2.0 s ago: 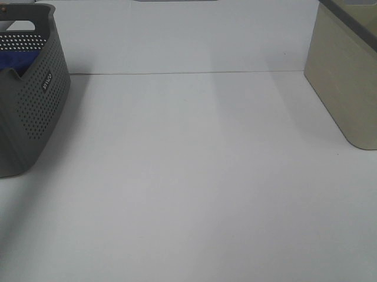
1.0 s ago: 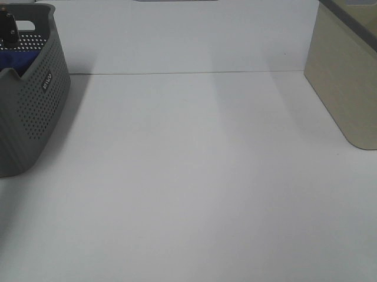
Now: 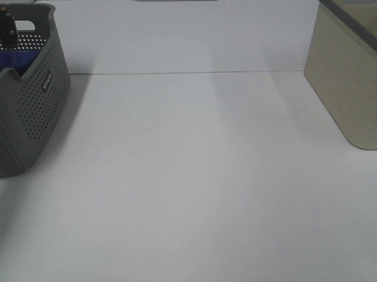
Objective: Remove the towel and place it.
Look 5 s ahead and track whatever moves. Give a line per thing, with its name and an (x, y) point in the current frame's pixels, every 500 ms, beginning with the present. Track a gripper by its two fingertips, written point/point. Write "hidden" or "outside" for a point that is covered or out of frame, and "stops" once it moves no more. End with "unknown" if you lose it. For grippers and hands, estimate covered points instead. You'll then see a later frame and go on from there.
blue towel: (15, 62) (16, 56) (16, 50) (17, 44) (21, 44) (50, 47) (87, 46) (95, 48) (97, 51) (100, 53) (102, 53)
right gripper: outside outside outside outside outside (311, 175)/(329, 104) (256, 95)/(264, 53) (182, 79)/(190, 50) (149, 106)/(164, 73) (143, 106)/(155, 85) (142, 92)/(147, 88)

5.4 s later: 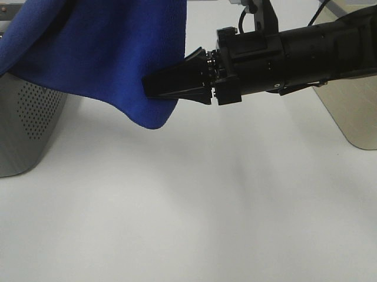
blue towel: (102, 52) (111, 52) (126, 48) (140, 44) (166, 45) (241, 76) (225, 72) (217, 60) (209, 48) (209, 41) (218, 43)
right gripper: (144, 87)/(148, 84) (159, 90)/(162, 86) outside outside outside outside outside outside outside outside outside

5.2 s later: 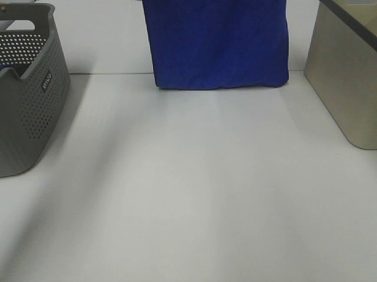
blue towel: (218, 44) (224, 50) (220, 49) (216, 47) (206, 52) (194, 61) (189, 87) (207, 177) (204, 200) (207, 206) (210, 204)
left gripper: outside outside outside outside outside outside (26, 53)/(26, 45) (12, 174)/(12, 166) outside outside outside

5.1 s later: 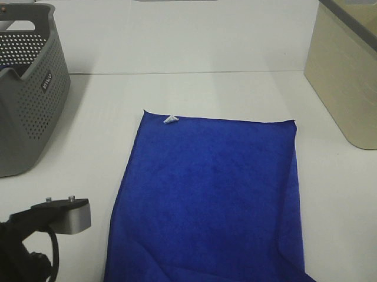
blue towel: (210, 204) (210, 204) (205, 205) (192, 207) stops
left gripper: outside outside outside outside outside outside (63, 135)/(97, 150) (82, 121)/(115, 132) (99, 123)/(129, 133) (117, 122)/(144, 131) (128, 125)/(155, 133)
right gripper: outside outside outside outside outside (375, 215)/(354, 210) (363, 153)/(325, 152) (346, 126)/(307, 127) (331, 133)/(285, 131) (318, 142)/(275, 140) (312, 155)/(270, 153)

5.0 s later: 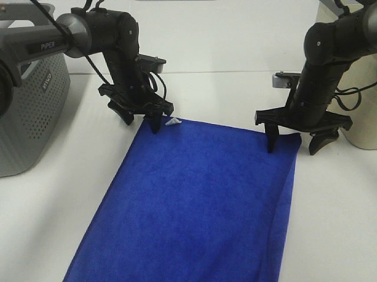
blue towel: (192, 207) (192, 207) (192, 207) (194, 206) (202, 205) (204, 191) (208, 186) (211, 185) stops
left gripper: (128, 125)/(155, 133) (131, 124)/(156, 132) (137, 126)/(156, 131) (145, 129)/(151, 131) (140, 127)/(144, 128) (131, 97)/(134, 98) (134, 78)/(137, 78) (138, 74)/(141, 75) (141, 76)/(144, 76) (142, 77)/(146, 77) (141, 77)/(147, 76)
right gripper: (312, 155)/(270, 153) (312, 155)/(271, 153) (310, 156)/(273, 154) (294, 153)/(285, 154) (289, 137)/(285, 138) (276, 93)/(273, 93) (263, 74)/(260, 74) (260, 72)/(256, 72) (259, 74)/(256, 74) (259, 74)/(254, 74) (259, 73)/(252, 73)

